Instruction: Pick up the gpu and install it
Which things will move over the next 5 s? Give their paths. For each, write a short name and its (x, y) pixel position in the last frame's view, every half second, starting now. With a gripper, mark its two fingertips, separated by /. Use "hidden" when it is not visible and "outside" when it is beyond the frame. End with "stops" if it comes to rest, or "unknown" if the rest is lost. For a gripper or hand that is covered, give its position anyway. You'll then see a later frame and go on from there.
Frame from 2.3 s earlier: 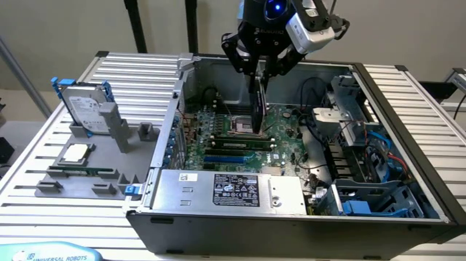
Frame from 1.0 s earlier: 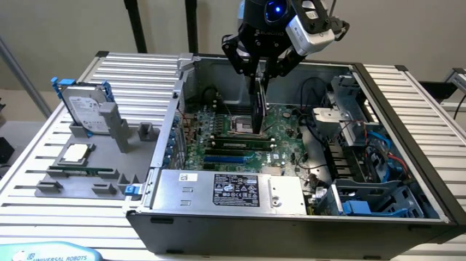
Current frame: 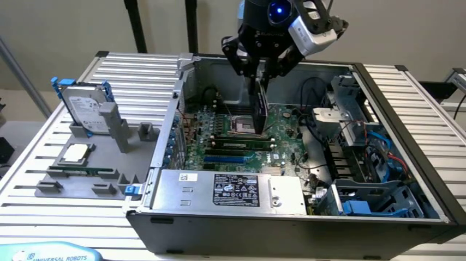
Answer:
gripper: (261, 92)/(251, 92) (261, 93)/(251, 93) (260, 93)/(251, 94) (260, 94)/(251, 95) (259, 94)/(251, 97) (258, 95)/(251, 98) (258, 96)/(251, 99) (257, 97)/(251, 100) (257, 97)/(251, 102) stops

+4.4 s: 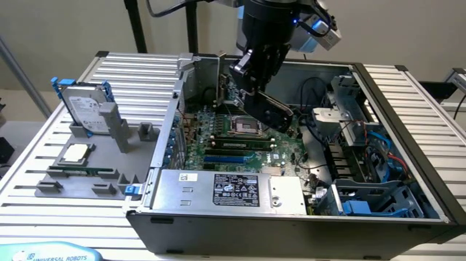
black graphics card: (254, 105) (254, 105) (253, 106) (253, 106) (253, 107) (252, 108) (252, 110) (250, 113) (245, 117) (240, 122) (235, 127)
gripper: (256, 98)/(251, 102) (256, 99)/(251, 104) (255, 100)/(251, 105) (255, 102)/(251, 107) (254, 103)/(252, 108) (253, 104)/(252, 110) (253, 106)/(252, 112) (251, 109)/(251, 115) (245, 113)/(245, 119) (240, 118)/(240, 124) (237, 124)/(236, 130)

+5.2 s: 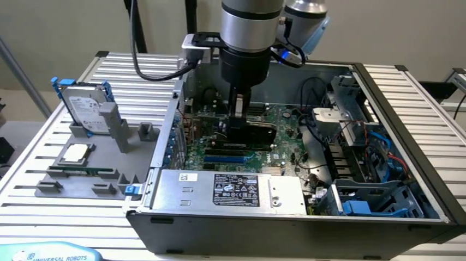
black graphics card: (234, 130) (229, 134) (227, 136) (226, 138) (225, 140) (224, 141) (223, 143) (222, 144) stops
gripper: (235, 126)/(235, 133) (231, 130)/(230, 136) (229, 132)/(228, 139) (227, 135)/(227, 142) (227, 137)/(227, 143) (226, 138)/(226, 145) (226, 140)/(225, 147) (225, 142)/(224, 148) stops

